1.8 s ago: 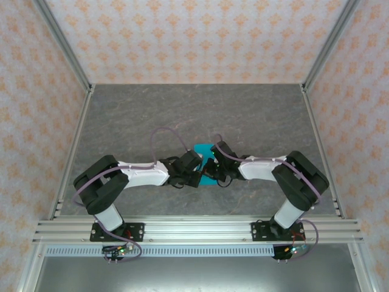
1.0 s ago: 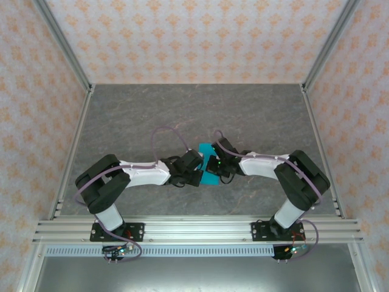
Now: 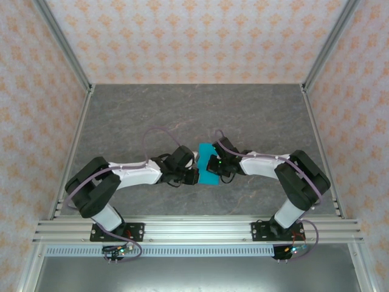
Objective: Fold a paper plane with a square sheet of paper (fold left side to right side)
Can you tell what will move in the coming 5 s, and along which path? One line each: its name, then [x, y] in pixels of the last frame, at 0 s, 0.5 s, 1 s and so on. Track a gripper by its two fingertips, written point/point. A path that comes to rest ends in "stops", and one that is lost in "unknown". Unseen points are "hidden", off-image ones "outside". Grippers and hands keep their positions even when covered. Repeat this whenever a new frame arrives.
robot's right gripper: [209, 169]/[209, 169] [209, 169]/[209, 169] [212, 168]/[212, 168] [219, 161]/[219, 161] [204, 175]/[204, 175] [202, 174]/[202, 174] [203, 175]/[203, 175] [210, 173]/[210, 173] [213, 171]/[213, 171] [207, 171]/[207, 171] [202, 173]/[202, 173]

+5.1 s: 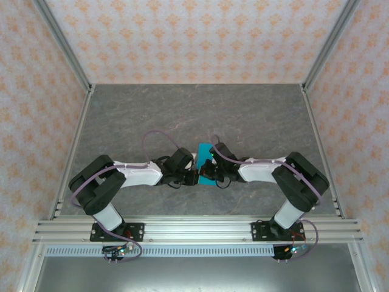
robot's left gripper: [196, 180]/[197, 180] [196, 180]/[196, 180] [196, 180]/[196, 180] [196, 180]/[196, 180] [196, 179]/[197, 179] [197, 179]/[197, 179] [196, 179]/[197, 179] [201, 175]/[201, 175] stops
robot's right gripper: [201, 173]/[201, 173] [202, 173]/[203, 173] [207, 171]/[207, 171] [212, 168]/[212, 168] [220, 165]/[220, 166] [217, 164]/[217, 164] [209, 167]/[209, 167] stops

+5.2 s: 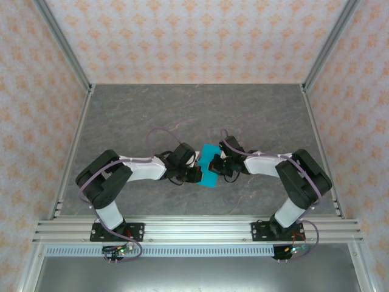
robot's left gripper: [200, 179]/[201, 179] [196, 180]/[196, 180] [191, 179]/[191, 179] [185, 177]/[185, 177] [176, 176]/[177, 176] [183, 167]/[189, 167] [197, 163]/[204, 163] [200, 163]/[202, 163] [198, 163]/[204, 163] stops
robot's right gripper: [210, 170]/[210, 170] [210, 170]/[210, 170] [210, 170]/[210, 170] [210, 171]/[210, 171] [210, 170]/[210, 170] [218, 151]/[227, 154] [221, 156]/[230, 158] [221, 158]/[230, 161] [220, 160]/[229, 163] [219, 167]/[226, 169] [219, 159]/[227, 165]

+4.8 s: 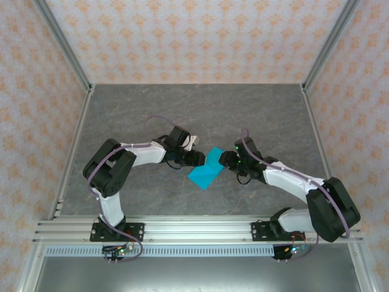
blue sheet of paper: [208, 168] [208, 168] [208, 168] [208, 167] [208, 167] [212, 166] [210, 153] [203, 132] [196, 111] stops
robot's left gripper: [197, 163]/[205, 163] [197, 163]/[205, 163] [197, 163]/[205, 163] [193, 162]/[201, 162] [187, 152]/[195, 151] [183, 153]/[193, 152] [171, 128]/[183, 125] [177, 113]/[181, 117] [183, 114]/[187, 121] [187, 118]/[189, 122] [189, 121]/[189, 122]
robot's right gripper: [222, 160]/[231, 165] [217, 159]/[224, 167] [217, 161]/[223, 168] [218, 162]/[219, 163] [216, 157]/[219, 160] [218, 156]/[218, 156] [221, 121]/[221, 121] [213, 104]/[213, 104] [209, 105]/[209, 105] [207, 104]/[207, 104] [210, 107]/[210, 107]

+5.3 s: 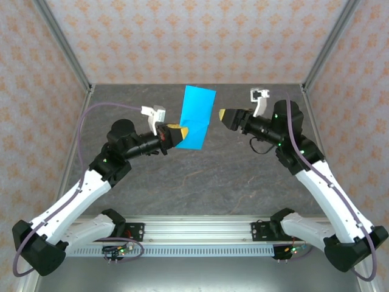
blue sheet of paper: [196, 117] [187, 135] [195, 152] [199, 162] [203, 162] stops
robot's left gripper: [187, 129]/[187, 129] [179, 149]/[180, 149] [194, 161]/[194, 161] [202, 168]/[202, 168] [210, 160]/[220, 164] [178, 153]/[193, 151] [187, 161]/[195, 158] [192, 163]/[197, 161] [193, 163]/[196, 161] stops
robot's right gripper: [221, 112]/[230, 111] [272, 126]/[292, 133] [283, 132]/[305, 141] [284, 136]/[308, 146] [273, 138]/[298, 146] [235, 144]/[254, 148] [227, 146]/[244, 151] [227, 146]/[244, 150] [223, 158]/[240, 160] [203, 184]/[220, 174] [191, 186]/[201, 175]

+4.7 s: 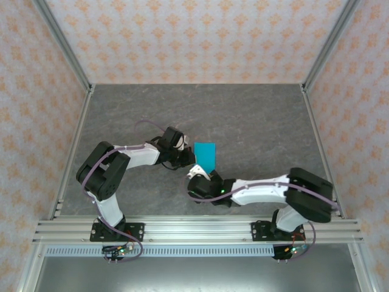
robot's left gripper: [195, 162]/[195, 162] [195, 163]/[195, 163] [195, 162]/[195, 162] [185, 158]/[194, 156] [198, 150]/[201, 150] [206, 158]/[208, 157] stops
robot's right gripper: [195, 189]/[210, 176] [193, 183]/[201, 175] [197, 177]/[197, 177] [198, 178]/[198, 178] [197, 180]/[197, 180] [197, 180]/[198, 180] [202, 175]/[202, 175] [206, 173]/[206, 173] stops

